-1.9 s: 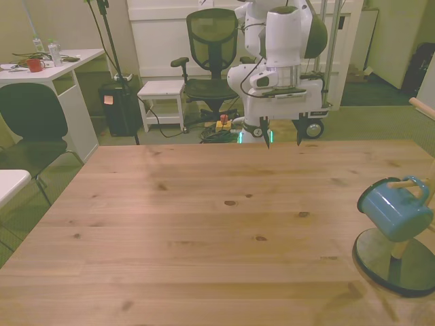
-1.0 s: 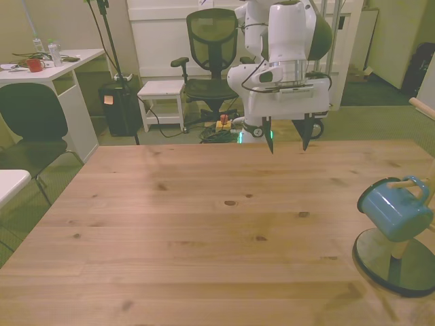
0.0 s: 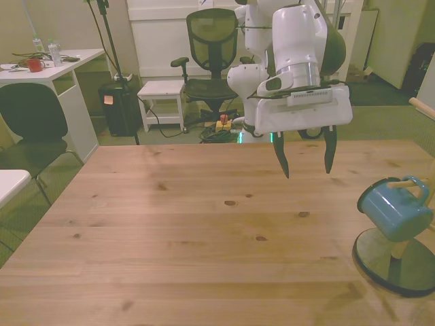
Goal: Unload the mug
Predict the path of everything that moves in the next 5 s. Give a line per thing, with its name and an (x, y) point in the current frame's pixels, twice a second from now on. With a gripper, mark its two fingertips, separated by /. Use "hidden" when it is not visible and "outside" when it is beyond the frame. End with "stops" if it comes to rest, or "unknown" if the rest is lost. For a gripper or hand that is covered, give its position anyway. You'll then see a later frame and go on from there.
blue enamel mug: (396, 209) (396, 209) (396, 209) (396, 209) (395, 208) (396, 209) (400, 204) (400, 200) (395, 197) (393, 194) (384, 193)
gripper: (289, 173)/(326, 169) (305, 191)/(345, 186) (334, 208)/(374, 201) (346, 224)/(388, 216) (352, 226)/(393, 217) (367, 222)/(389, 216) (378, 213)/(381, 212) (375, 207)/(375, 207) (370, 203)/(370, 203) (372, 199)/(372, 199) (358, 198)/(358, 198)

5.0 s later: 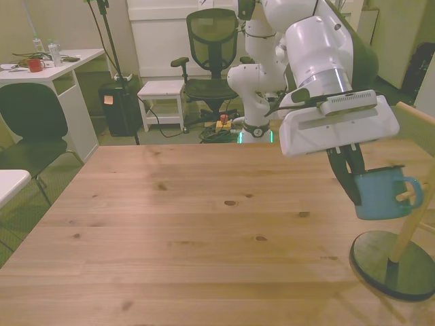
blue enamel mug: (384, 193) (341, 193) (285, 189) (274, 188) (263, 187) (250, 187) (235, 186) (240, 188) stops
gripper: (358, 198)/(358, 198) (320, 200)/(320, 200) (253, 191)/(253, 191) (246, 201)/(246, 201) (239, 194)/(239, 194) (230, 189)/(230, 189) (219, 186)/(219, 186) (226, 188)/(226, 188) stops

